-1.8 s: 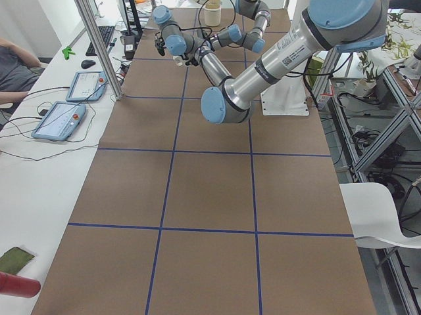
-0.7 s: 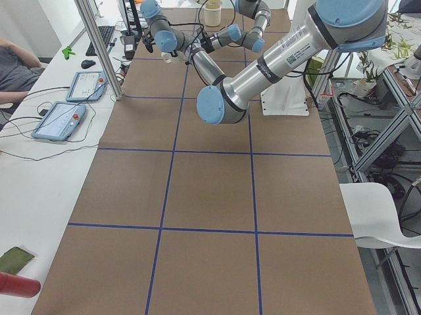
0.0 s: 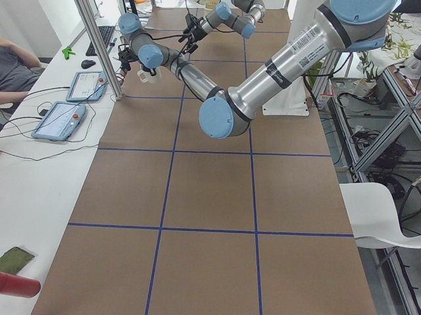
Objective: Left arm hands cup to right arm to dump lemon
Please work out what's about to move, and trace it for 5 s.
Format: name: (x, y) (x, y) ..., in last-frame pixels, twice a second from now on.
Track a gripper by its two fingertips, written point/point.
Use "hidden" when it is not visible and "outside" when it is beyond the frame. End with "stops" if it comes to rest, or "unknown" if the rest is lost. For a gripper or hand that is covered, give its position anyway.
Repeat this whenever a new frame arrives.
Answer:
white mug: (151, 74) (149, 107) (150, 138) (169, 155) (185, 171) (189, 178) (191, 184) (191, 184) (191, 184) hidden hidden
robot's left gripper: (155, 74)/(154, 74) (144, 101)/(144, 101) (153, 140)/(153, 139) (174, 160)/(174, 159) (188, 175)/(188, 174) (192, 181)/(191, 180) (194, 185)/(192, 179) (192, 185)/(189, 168) (175, 178)/(176, 159) (159, 200)/(165, 179) (152, 227)/(160, 204)
robot's right gripper: (180, 52)/(178, 41) (182, 42)/(180, 33) (188, 34)/(186, 25) (194, 28)/(191, 21) (199, 25)/(196, 18) (200, 22)/(198, 16) (201, 22)/(199, 15) (202, 22)/(200, 15) (203, 17)/(203, 11) (209, 10)/(208, 5) (214, 6)/(214, 1)

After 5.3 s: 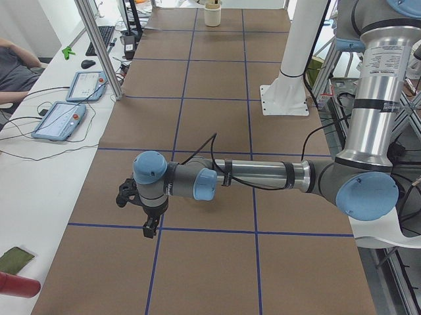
robot's left gripper: (153, 233)/(162, 209) (157, 225)/(163, 202) (164, 223)/(169, 200) stops
robot's right gripper: (216, 6)/(216, 1) (217, 6)/(217, 1) (217, 6)/(217, 2) (216, 7)/(217, 2) (215, 6)/(215, 2) (211, 5)/(211, 1) (206, 5)/(207, 0) stops

